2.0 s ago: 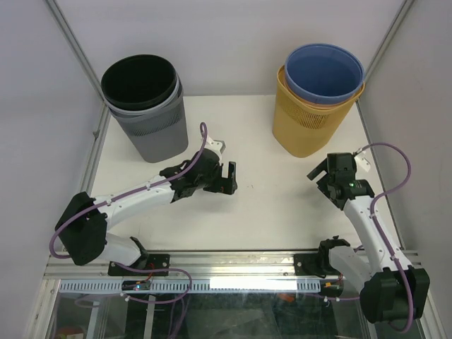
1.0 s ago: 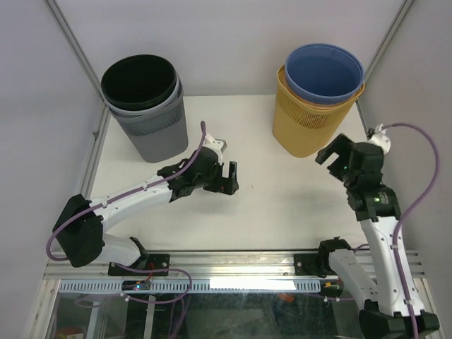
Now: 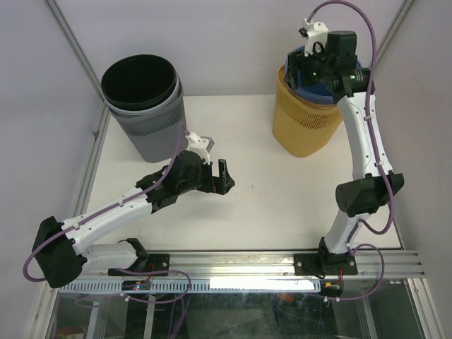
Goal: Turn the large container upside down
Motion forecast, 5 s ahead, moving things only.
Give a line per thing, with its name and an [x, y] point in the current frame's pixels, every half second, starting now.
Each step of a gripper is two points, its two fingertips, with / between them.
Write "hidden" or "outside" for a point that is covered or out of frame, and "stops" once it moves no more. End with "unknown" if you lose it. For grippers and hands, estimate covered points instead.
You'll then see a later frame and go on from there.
blue bucket: [319, 88] [319, 89] [321, 92] [323, 92] [323, 88] [324, 89] [328, 80] [326, 80] [324, 82] [327, 81] [330, 80]
yellow slotted basket: [314, 107] [314, 107] [317, 110] [317, 113] [312, 118] [311, 120] [307, 121] [305, 122] [302, 124] [305, 125] [308, 126]
robot's left gripper: [212, 178]/[234, 182] [211, 180]/[232, 184] [211, 180]/[232, 184] [212, 183]/[234, 187] [221, 169]/[243, 173] [260, 120]/[278, 117] [270, 119]/[283, 116] [283, 102]/[288, 99] [290, 101]/[293, 98] stops
robot's right gripper: [286, 79]/[303, 73] [287, 88]/[297, 83] [292, 88]/[294, 87] [297, 85]/[299, 84] [295, 79]/[297, 78] [294, 82]/[296, 81] [298, 74]/[300, 72] [291, 76]/[293, 75] [289, 78]/[291, 77] [290, 80]/[292, 78] [289, 84]/[291, 83]

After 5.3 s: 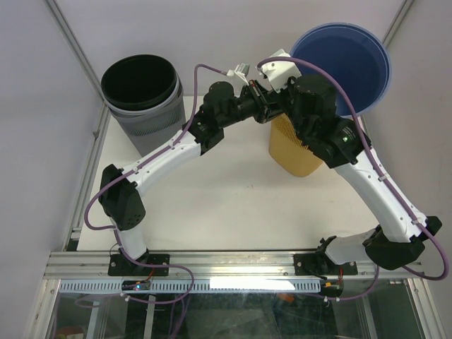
blue bucket: [333, 80] [333, 80] [331, 84] [322, 89] [359, 55] [351, 54] [332, 53] [333, 49] [315, 61] [264, 87] [226, 136]
orange printed bucket: hidden hidden hidden [302, 124] [297, 128] [299, 128] [301, 125] [321, 108] [328, 102] stops
yellow slotted basket: [310, 127] [310, 127] [313, 129] [296, 145] [298, 137] [298, 137] [300, 135] [320, 116] [327, 109] stops
robot's left gripper: [293, 103]/[293, 103] [291, 105]/[291, 105] [270, 90]/[271, 89] [265, 96]/[265, 96] [260, 88]/[261, 88] [248, 139]/[254, 142] [269, 170]/[279, 176] [302, 141]/[315, 145] [254, 145]/[272, 148] [176, 166]/[199, 161] [137, 137]/[163, 122]
robot's right gripper: [289, 85]/[291, 84] [289, 90]/[291, 88] [290, 104]/[291, 102] [287, 97]/[289, 96] [310, 60]/[313, 58] [338, 57]/[341, 55] [318, 55]/[321, 54] [348, 49]/[351, 48] [344, 59]/[346, 58] [273, 74]/[276, 73] [241, 105]/[242, 104]

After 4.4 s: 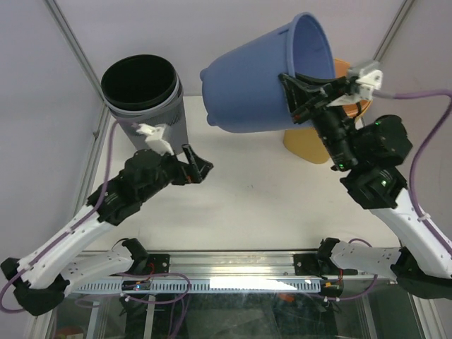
blue bucket: [268, 81] [231, 130] [212, 165] [205, 172] [205, 173] [207, 174] [209, 177] [214, 178] [167, 177] [133, 177] [106, 178]
robot's left gripper: [189, 165]/[212, 163] [140, 142]/[165, 128] [146, 116]/[173, 103] [151, 112]/[180, 102] [161, 112]/[189, 103] [171, 114]/[200, 107] [190, 119]/[218, 116] [198, 122]/[225, 121] [203, 121]/[230, 121] stops
robot's right gripper: [284, 71]/[286, 70] [248, 98]/[249, 97] [229, 135]/[230, 135] [232, 139]/[232, 140] [250, 151]/[249, 152] [250, 165]/[247, 171] [244, 165]/[247, 183] [257, 178]/[272, 193] [208, 187]/[223, 193] [194, 176]/[207, 183] [146, 195]/[157, 198]

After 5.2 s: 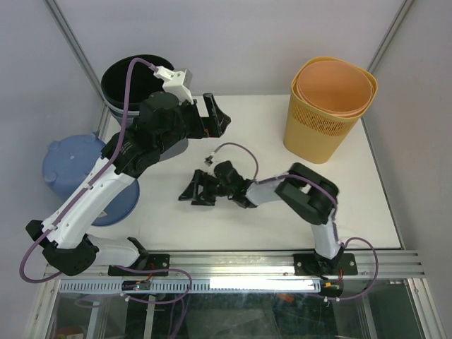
orange printed bucket: [328, 102] [328, 102] [328, 102] [328, 102] [328, 102] [334, 97] [356, 62] [345, 59] [293, 107] [234, 171] [217, 180]
robot's left gripper: [202, 119]/[229, 118] [218, 123]/[244, 124] [231, 169]/[254, 175] [237, 179]/[259, 186] [239, 181]/[261, 188] [240, 183]/[262, 190] [243, 186]/[265, 193] [240, 166]/[263, 173] [164, 108]/[191, 108] [174, 117]/[204, 114] [180, 124]/[208, 120]
robot's right gripper: [178, 199]/[190, 203] [259, 141]/[280, 140] [298, 78]/[318, 80] [301, 84]/[317, 84] [297, 90]/[308, 90] [305, 86]/[305, 86] [326, 53]/[326, 53] [363, 43]/[363, 43] [300, 115]/[300, 115] [258, 156]/[258, 156] [240, 151]/[240, 151]

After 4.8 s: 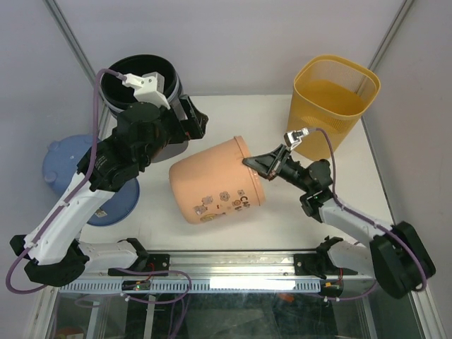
orange printed bucket: [216, 181] [220, 179] [221, 178] [221, 184] [222, 190] [229, 185] [180, 183] [163, 183] stops
yellow slotted basket: [329, 107] [329, 107] [329, 107] [329, 107] [329, 107] [329, 107] [329, 107] [329, 107] [329, 107] [329, 107] [306, 113]
robot's left gripper: [177, 121]/[206, 117] [182, 124]/[210, 120] [189, 128]/[217, 125] [193, 130]/[220, 128] [199, 132]/[227, 131] [203, 134]/[230, 134] [207, 126]/[234, 127] [213, 119]/[240, 121] [242, 150]/[265, 154] [231, 179]/[254, 184] [231, 176]/[254, 182]
robot's right gripper: [243, 158]/[243, 158] [246, 157]/[246, 157] [267, 165]/[267, 165] [259, 177]/[257, 185] [256, 168]/[261, 184] [269, 185]/[285, 198] [221, 194]/[239, 201] [247, 167]/[268, 170] [301, 80]/[333, 85] [282, 89]/[302, 89] [287, 82]/[287, 82]

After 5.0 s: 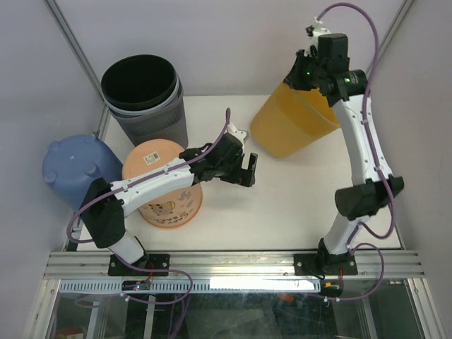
yellow slotted basket: [304, 114] [280, 121] [256, 128] [254, 142] [260, 138] [265, 138] [266, 141] [268, 141] [276, 145] [277, 145] [282, 141]
robot's left gripper: [231, 175]/[254, 181] [232, 157]/[255, 166] [212, 136]/[235, 139] [202, 121]/[225, 121] [220, 124]/[240, 125] [238, 118]/[256, 120] [259, 119]/[273, 123] [261, 120]/[276, 125] [266, 126]/[280, 131] [236, 131]/[255, 138] [248, 158]/[268, 164]
robot's right gripper: [287, 80]/[287, 80] [303, 82]/[303, 82] [302, 108]/[302, 108] [304, 127]/[304, 127] [310, 133]/[310, 133] [318, 141]/[317, 142] [308, 155]/[302, 165] [310, 149]/[312, 166] [317, 164]/[330, 182] [321, 141]/[336, 154] [319, 124]/[336, 129]

